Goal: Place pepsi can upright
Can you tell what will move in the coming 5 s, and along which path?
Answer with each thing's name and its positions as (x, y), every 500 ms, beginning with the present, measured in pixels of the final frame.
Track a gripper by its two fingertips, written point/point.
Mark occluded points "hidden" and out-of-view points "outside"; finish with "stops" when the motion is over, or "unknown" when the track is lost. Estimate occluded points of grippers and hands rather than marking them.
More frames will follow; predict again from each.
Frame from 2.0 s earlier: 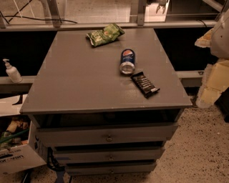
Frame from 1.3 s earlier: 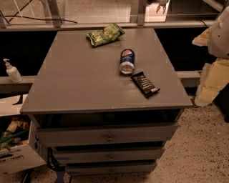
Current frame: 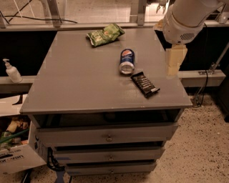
robot gripper: (154, 28)/(170, 77) (153, 27)/(170, 76) (148, 25)/(167, 71) (139, 24)/(163, 64) (131, 26)/(159, 59) (125, 30)/(157, 59) (120, 34)/(154, 59) (118, 33)/(152, 58) (116, 33)/(153, 57) (113, 37)/(154, 58) (110, 43)/(153, 58)

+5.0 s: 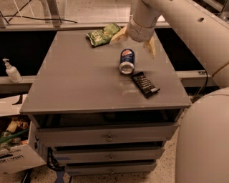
blue Pepsi can: (127, 61) (127, 61) (127, 61) (127, 61) (127, 61) (127, 61) (128, 61) (128, 58) (126, 55) (124, 55) (124, 53)
robot gripper: (110, 43)/(153, 58) (108, 46)/(152, 57) (107, 48)/(150, 55) (108, 49)/(149, 55) (108, 52)/(149, 57) (116, 59)/(141, 61) (120, 60)/(137, 62) (119, 57)/(137, 60) (115, 51)/(135, 55) (113, 51)/(133, 55) (113, 48)/(133, 52)

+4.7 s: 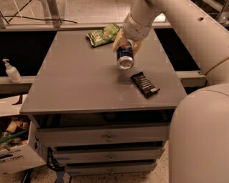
blue Pepsi can: (125, 55) (123, 52) (120, 47) (117, 43) (117, 44) (116, 43) (114, 42) (113, 41) stops
robot gripper: (114, 51)/(134, 55) (112, 46)/(132, 51) (109, 40)/(127, 46) (105, 36)/(123, 42) (105, 36)/(122, 42) (104, 36)/(118, 39) (103, 36)/(114, 35) (102, 35)/(111, 33) (101, 35)/(110, 32) (102, 37)/(110, 32) (102, 39)/(109, 31)

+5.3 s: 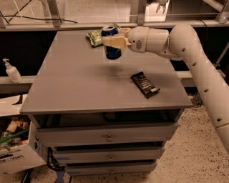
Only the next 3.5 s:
blue Pepsi can: (111, 43) (114, 46) (116, 50) (117, 54) (117, 55) stops
robot gripper: (102, 40)/(109, 31) (105, 45)/(112, 35) (108, 50)/(114, 39) (109, 53)/(115, 42) (109, 55)/(116, 44) (109, 57)/(116, 45) (109, 63)/(118, 43) (114, 63)/(127, 39)

